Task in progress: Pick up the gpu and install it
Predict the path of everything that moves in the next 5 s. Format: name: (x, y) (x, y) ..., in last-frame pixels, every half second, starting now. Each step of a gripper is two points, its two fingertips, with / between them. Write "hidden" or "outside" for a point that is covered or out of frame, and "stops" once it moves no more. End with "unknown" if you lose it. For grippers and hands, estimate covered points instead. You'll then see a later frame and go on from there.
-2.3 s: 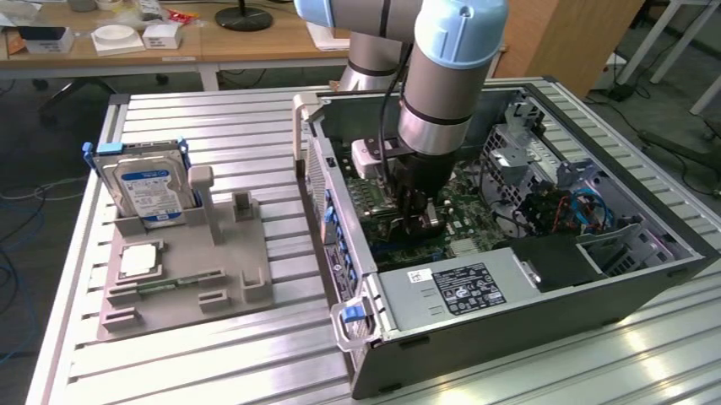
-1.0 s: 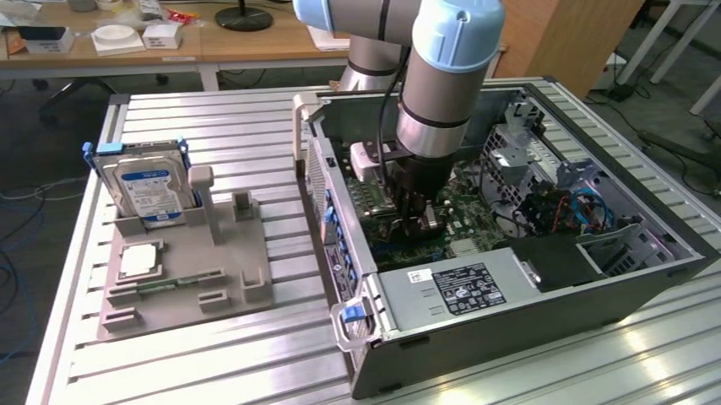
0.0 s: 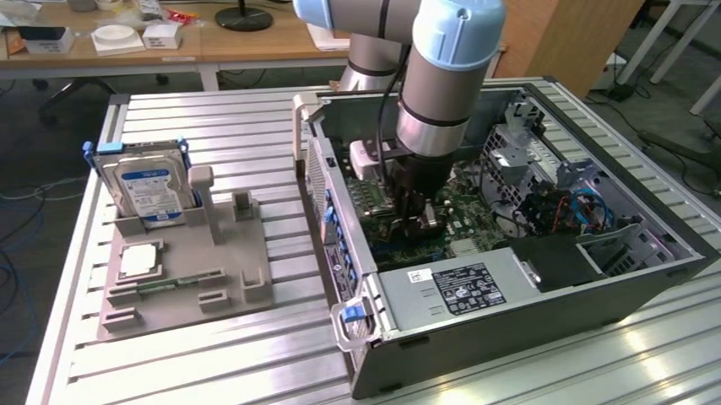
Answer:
gripper: (401, 225)/(407, 238) (403, 219)/(409, 232) (405, 211)/(411, 224) (406, 209)/(412, 221) (408, 214)/(409, 216) (409, 215)/(409, 215) (409, 215)/(409, 215) (408, 215)/(408, 215) (405, 215)/(405, 215) (395, 217)/(395, 217) (384, 218)/(384, 218)

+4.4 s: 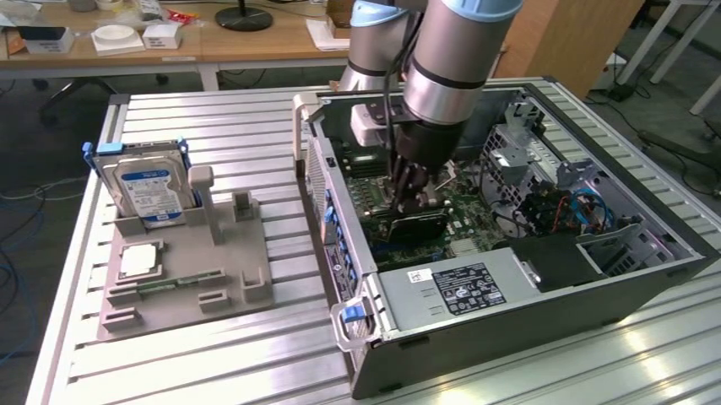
gripper: (397, 216)/(397, 217) (386, 217)/(386, 218) (376, 218)/(376, 218) (370, 217)/(370, 217) (369, 215)/(369, 215) (367, 210)/(367, 210) (361, 207)/(361, 207) (359, 203)/(359, 203) stops

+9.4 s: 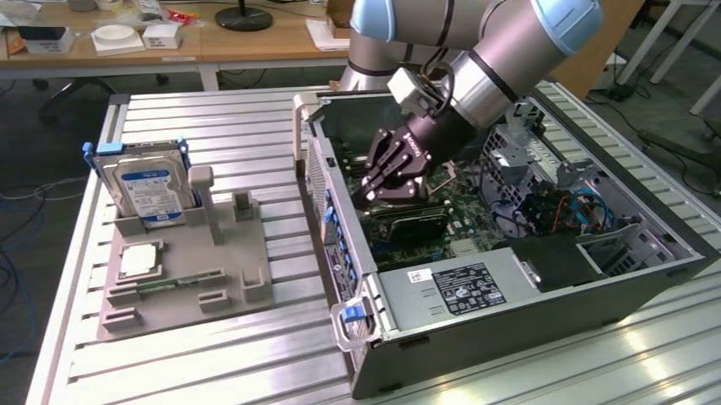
gripper: (358, 207)/(358, 207) (358, 208)/(358, 208) (357, 209)/(358, 209) (356, 209)/(356, 209) (354, 209)/(354, 209) (355, 211)/(355, 211) (364, 209)/(364, 209) (366, 210)/(366, 210) (369, 212)/(369, 212) stops

